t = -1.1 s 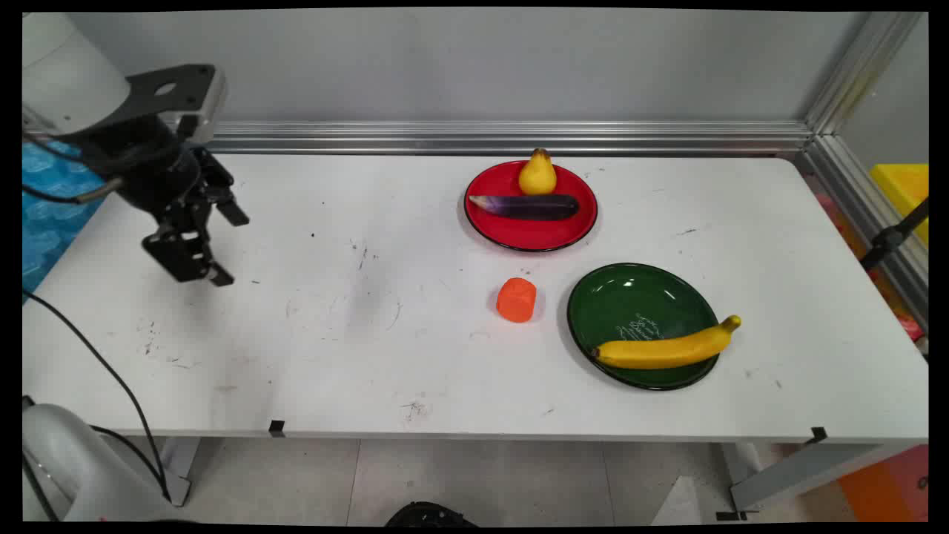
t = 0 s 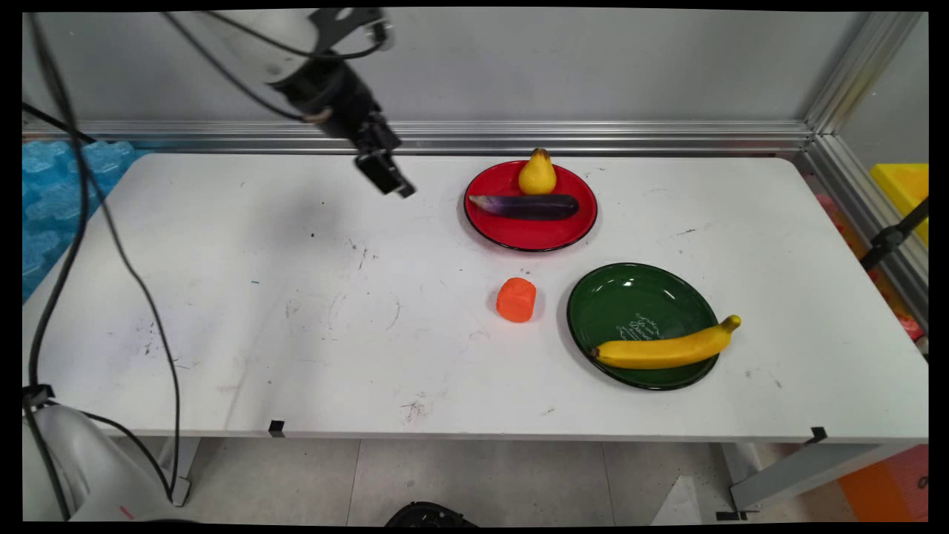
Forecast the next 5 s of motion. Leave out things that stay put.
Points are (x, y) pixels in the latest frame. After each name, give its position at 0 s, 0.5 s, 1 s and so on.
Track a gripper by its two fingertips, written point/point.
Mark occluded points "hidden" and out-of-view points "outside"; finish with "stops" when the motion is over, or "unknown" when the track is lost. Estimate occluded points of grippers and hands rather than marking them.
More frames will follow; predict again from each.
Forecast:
purple eggplant: (526, 206) (526, 206) (526, 206) (526, 206) (526, 206) (526, 206) (528, 195) (530, 183) (531, 173) (514, 191) (487, 239)
black robot gripper: (408, 194)/(396, 145) (469, 180)/(456, 137) (488, 189)/(477, 149) (505, 199)/(495, 163) (519, 209)/(510, 177) (519, 220)/(512, 193) (518, 208)/(512, 184) (517, 194)/(513, 173) (514, 183)/(511, 164) (493, 205)/(492, 182) (463, 255)/(465, 228)

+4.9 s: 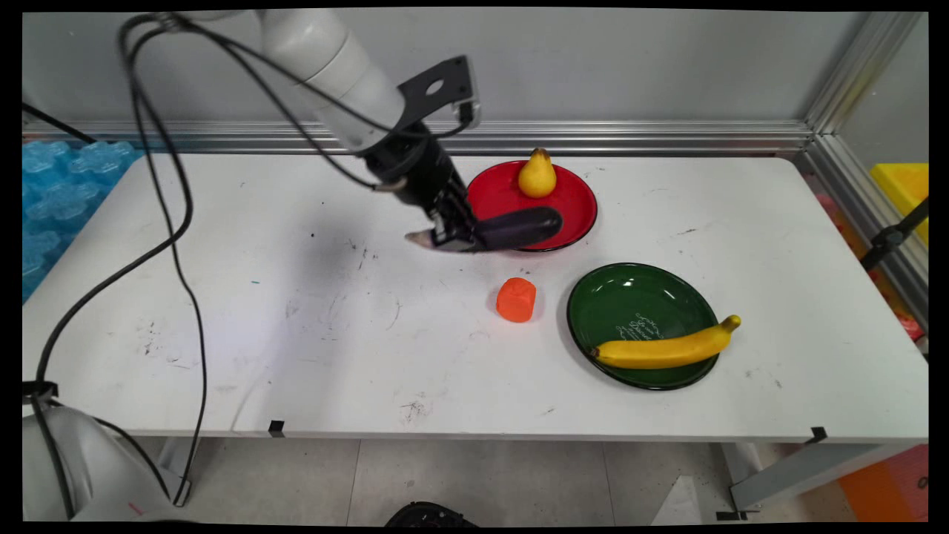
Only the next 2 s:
purple eggplant: (489, 233) (473, 277) (477, 319) (488, 341) (498, 363)
black robot gripper: (466, 249)/(467, 223) (447, 293)/(451, 267) (452, 335)/(455, 307) (464, 356)/(466, 328) (476, 377)/(477, 349)

